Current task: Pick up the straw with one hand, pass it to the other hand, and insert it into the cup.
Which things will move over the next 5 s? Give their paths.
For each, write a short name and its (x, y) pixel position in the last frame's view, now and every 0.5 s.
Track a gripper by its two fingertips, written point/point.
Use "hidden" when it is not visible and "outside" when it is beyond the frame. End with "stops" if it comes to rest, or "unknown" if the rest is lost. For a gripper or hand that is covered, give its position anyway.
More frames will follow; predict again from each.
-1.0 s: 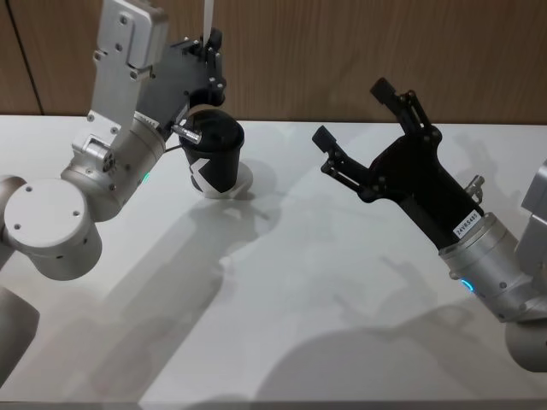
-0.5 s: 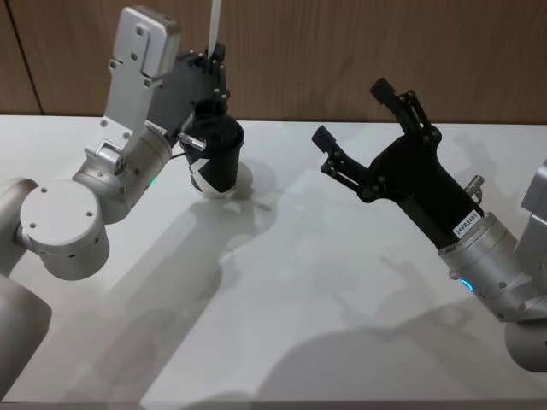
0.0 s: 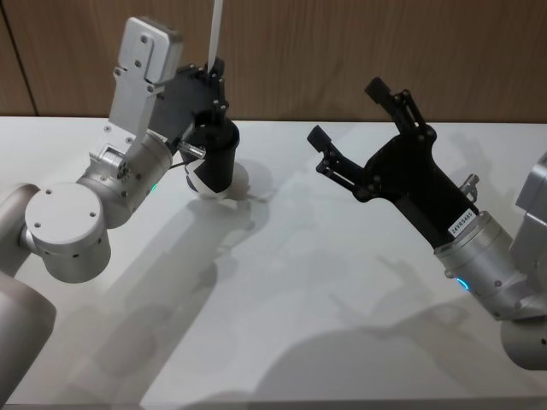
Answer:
white straw: (212, 59) (216, 65) (220, 68) (223, 71) (226, 74) (226, 76) (226, 80) (224, 81) (222, 81) (220, 83) (218, 95)
left gripper: (210, 63)/(218, 62) (215, 67)/(223, 67) (218, 71)/(226, 70) (221, 74)/(230, 73) (224, 77)/(232, 76) (224, 79)/(232, 78) (224, 82)/(232, 81) (223, 83)/(231, 83) (221, 84)/(229, 83) (219, 86)/(228, 85) (216, 88)/(229, 90)

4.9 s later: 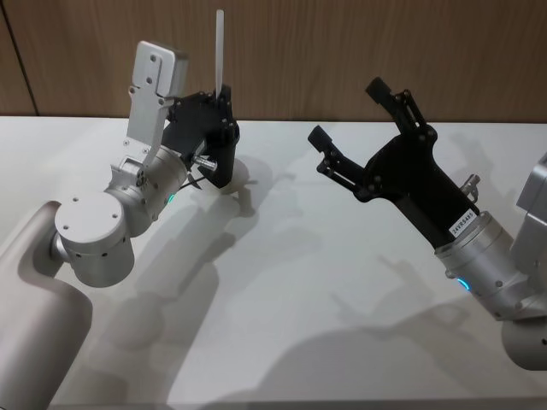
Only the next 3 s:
white straw: (219, 87) (215, 128) stops
left gripper: (217, 90)/(226, 89) (211, 80)/(240, 93) (202, 80)/(250, 97) stops

